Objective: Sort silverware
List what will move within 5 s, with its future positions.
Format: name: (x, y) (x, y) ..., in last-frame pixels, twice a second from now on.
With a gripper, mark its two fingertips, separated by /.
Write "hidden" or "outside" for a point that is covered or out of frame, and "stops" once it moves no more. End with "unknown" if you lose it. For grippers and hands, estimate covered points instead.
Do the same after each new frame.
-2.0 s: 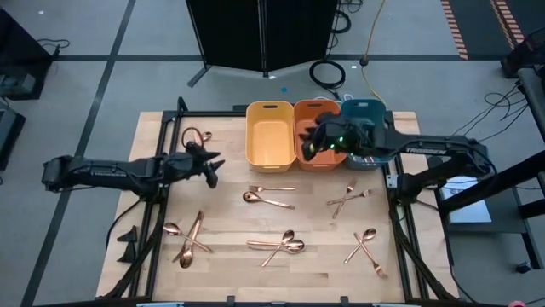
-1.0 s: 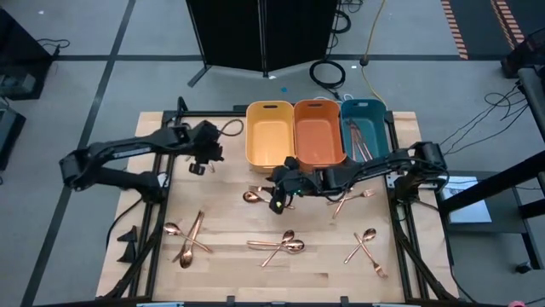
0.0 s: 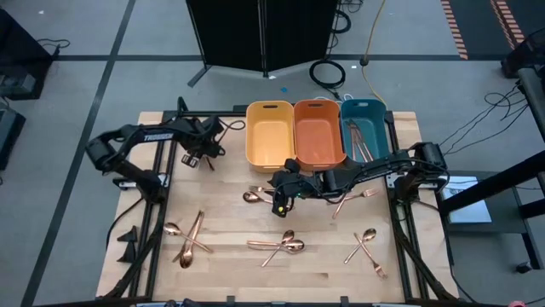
copper knife: (204, 151) (204, 151) (204, 151) (205, 151) (208, 148) (209, 148) (209, 147) (215, 159) (230, 168) (239, 173) (241, 165)
robot's left gripper: (204, 144)/(200, 150) (202, 146)/(199, 152) (203, 148)/(200, 154) (204, 150)/(204, 151) (208, 147)/(208, 148) (209, 148)/(209, 148) (209, 149)/(209, 149) (219, 161)/(219, 161) (233, 169)/(233, 169) (240, 178)/(240, 178) (247, 172)/(247, 172)
robot's right gripper: (265, 190)/(267, 182) (264, 190)/(267, 183) (264, 190)/(267, 182) (264, 190)/(267, 182) (266, 188)/(269, 181) (266, 190)/(269, 183) (266, 187)/(269, 180) (256, 165)/(259, 159) (252, 164)/(258, 156) (252, 172)/(259, 165) (252, 187)/(259, 177)

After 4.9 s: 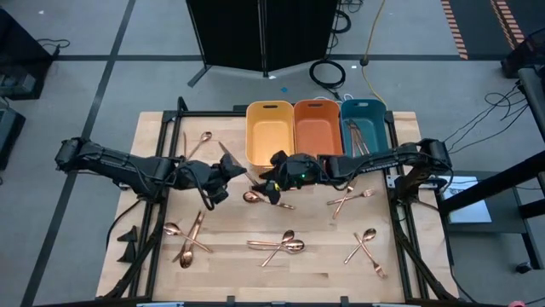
copper knife: (239, 165) (246, 166) (248, 167) (252, 169) (248, 175) (238, 183) (236, 184) stops
robot's left gripper: (245, 171)/(245, 171) (254, 174)/(254, 174) (255, 174)/(255, 174) (255, 174)/(254, 174) (256, 173)/(256, 173) (255, 169)/(255, 169) (242, 184)/(242, 184) (228, 176)/(228, 176) (234, 177)/(234, 177) (241, 178)/(241, 178) (235, 188)/(235, 188)
robot's right gripper: (252, 186)/(259, 176) (252, 189)/(260, 179) (255, 183)/(259, 178) (256, 180)/(256, 179) (251, 180)/(251, 179) (267, 177)/(268, 175) (284, 204)/(286, 202) (279, 202)/(281, 199) (268, 193)/(269, 191) stops

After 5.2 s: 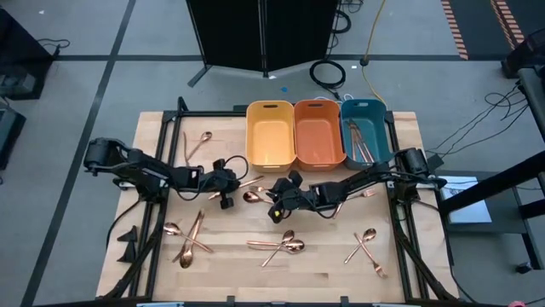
large copper spoon: (267, 200) (267, 200) (267, 200) (267, 200) (267, 200) (267, 200) (267, 200) (267, 200) (267, 200) (267, 200) (264, 212)
robot's left gripper: (235, 186)/(235, 186) (243, 185)/(243, 185) (239, 188)/(239, 188) (233, 197)/(233, 197) (235, 199)/(235, 199) (247, 184)/(247, 184) (248, 185)/(248, 185) (240, 195)/(240, 195) (237, 198)/(237, 198) (233, 192)/(233, 192) (230, 189)/(230, 189)
robot's right gripper: (266, 192)/(267, 190) (266, 192)/(267, 190) (266, 193)/(268, 190) (266, 192)/(268, 190) (262, 186)/(263, 186) (264, 184)/(264, 184) (264, 183)/(264, 183) (258, 184)/(258, 184) (257, 175)/(257, 175) (256, 180)/(256, 180) (253, 183)/(253, 183)

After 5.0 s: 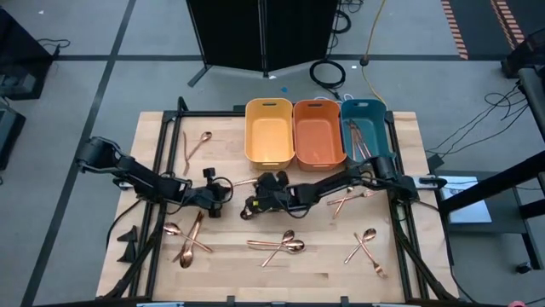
robot's left gripper: (230, 189)/(230, 189) (240, 182)/(240, 182) (239, 175)/(239, 175) (241, 174)/(242, 179) (242, 175)/(243, 182) (242, 178)/(243, 184) (244, 177)/(245, 183) (242, 176)/(243, 184) (242, 177)/(243, 188) stops
robot's right gripper: (253, 183)/(253, 183) (260, 179)/(260, 179) stops

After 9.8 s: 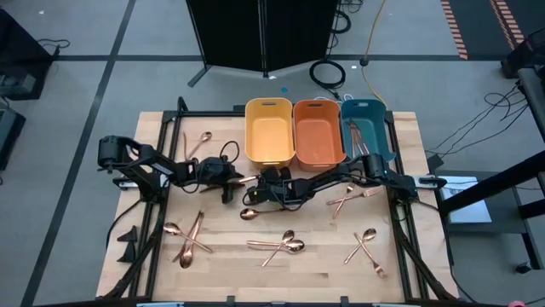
robot's right gripper: (261, 179)/(261, 179) (260, 180)/(260, 180) (258, 177)/(258, 177) (258, 177)/(258, 177) (254, 180)/(254, 180) (250, 182)/(250, 182) (249, 178)/(249, 178) (250, 174)/(250, 174) (251, 174)/(251, 174) (249, 188)/(249, 188) (248, 192)/(251, 185)

